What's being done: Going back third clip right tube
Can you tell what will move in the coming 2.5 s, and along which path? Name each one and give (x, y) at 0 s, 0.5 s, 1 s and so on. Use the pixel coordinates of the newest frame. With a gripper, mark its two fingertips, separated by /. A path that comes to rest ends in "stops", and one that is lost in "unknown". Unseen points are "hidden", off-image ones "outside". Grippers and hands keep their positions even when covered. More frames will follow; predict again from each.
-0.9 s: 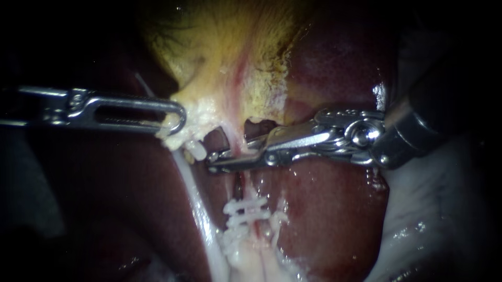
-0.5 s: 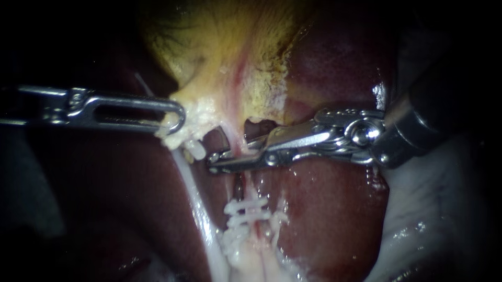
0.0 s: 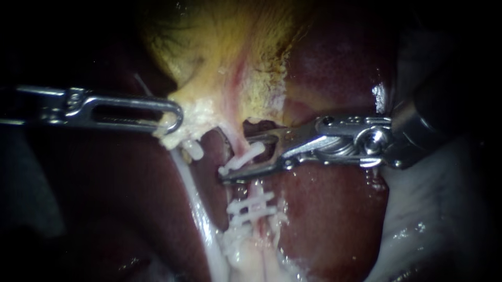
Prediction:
white surgical clip: (242, 159) (244, 157) (248, 163) (242, 164) (241, 160) (254, 154)
yellow gallbladder with tubes: (227, 69) (227, 69) (227, 69) (227, 69) (230, 68) (242, 64)
left gripper: (183, 116)/(180, 121) (182, 115)/(179, 121) (181, 115)/(178, 121) (182, 115)/(179, 121) (189, 115)/(186, 121) (215, 114)/(210, 120)
right gripper: (229, 146)/(222, 179) (241, 143)/(234, 182) (259, 136)/(253, 180) (283, 127)/(282, 173) (302, 125)/(305, 172) (310, 121)/(313, 169)

